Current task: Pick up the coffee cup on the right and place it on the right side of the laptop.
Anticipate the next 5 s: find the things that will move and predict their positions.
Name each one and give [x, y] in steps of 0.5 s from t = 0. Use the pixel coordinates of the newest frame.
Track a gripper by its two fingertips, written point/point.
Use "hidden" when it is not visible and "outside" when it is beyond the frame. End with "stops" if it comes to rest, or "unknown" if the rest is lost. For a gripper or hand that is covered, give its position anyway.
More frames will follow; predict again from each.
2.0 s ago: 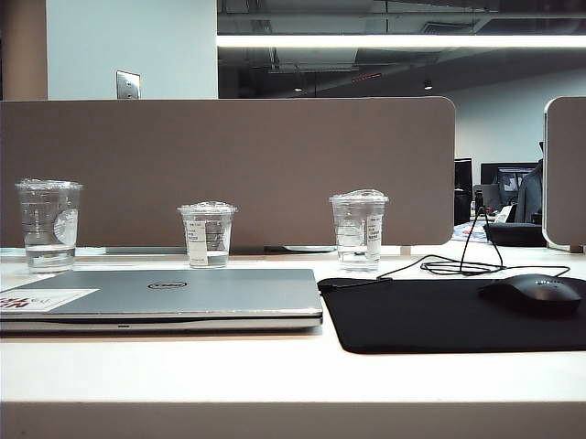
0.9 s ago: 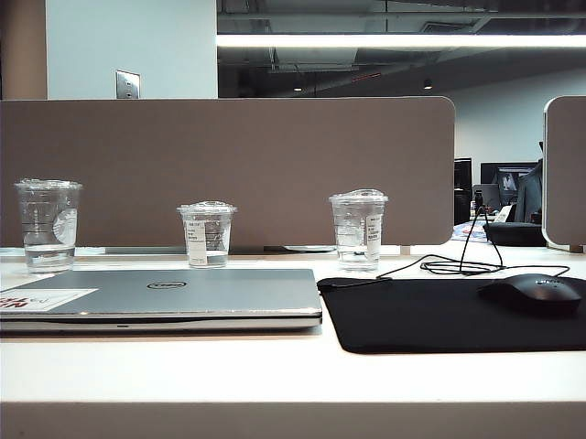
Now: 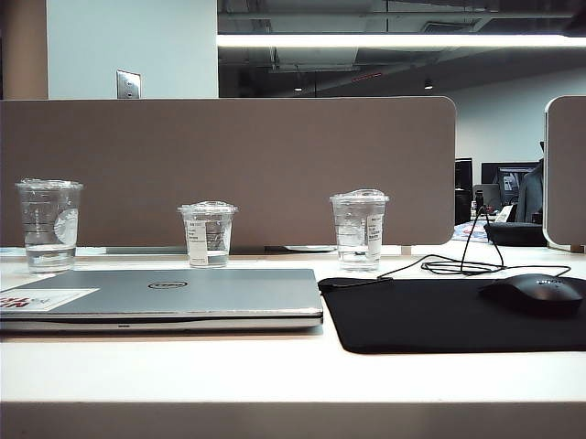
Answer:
robot's right gripper: [560, 14]/[562, 15] [483, 78]/[485, 79] [413, 153]/[452, 162] [379, 184]/[424, 192] [351, 206]/[392, 211] [346, 227]/[386, 231] [338, 223]/[376, 226] [335, 239]/[374, 239] [332, 228]/[370, 228] [329, 233]/[366, 233] [338, 233]/[358, 233]

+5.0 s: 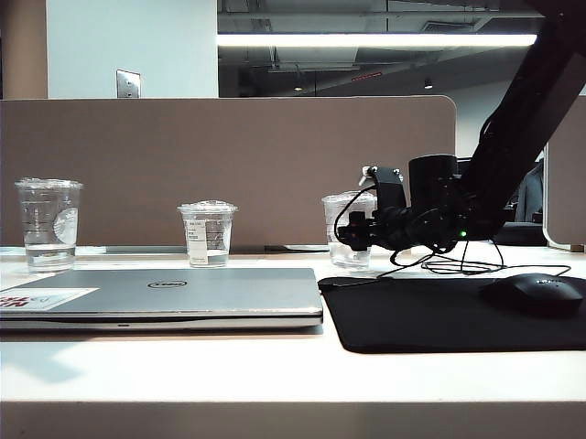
clear plastic lidded coffee cup: [350, 230] [349, 217] [353, 152] [358, 96] [361, 93] [364, 93] [391, 136] [391, 184] [395, 224] [385, 243] [383, 243]
robot's right gripper: [338, 233]/[358, 233] [338, 219]/[358, 219] [340, 150]/[361, 151] [346, 94]/[367, 97] [348, 86]/[369, 90] [350, 94]/[371, 97] [377, 134]/[402, 137] [374, 190]/[400, 195] [378, 229]/[406, 232] [350, 248]/[405, 254] [386, 204]/[441, 214]

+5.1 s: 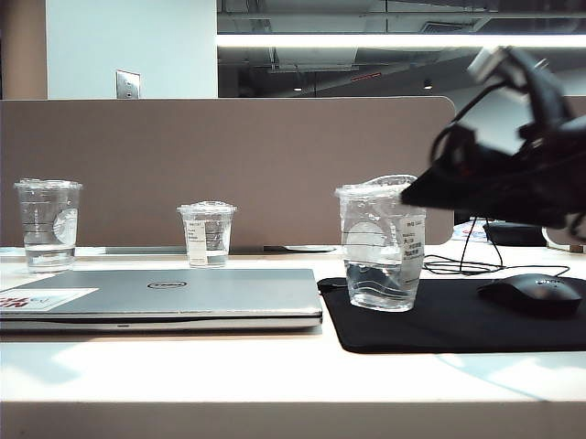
robot's right gripper: [395, 196]/[451, 207] [512, 101]/[514, 102] outside outside outside outside stops

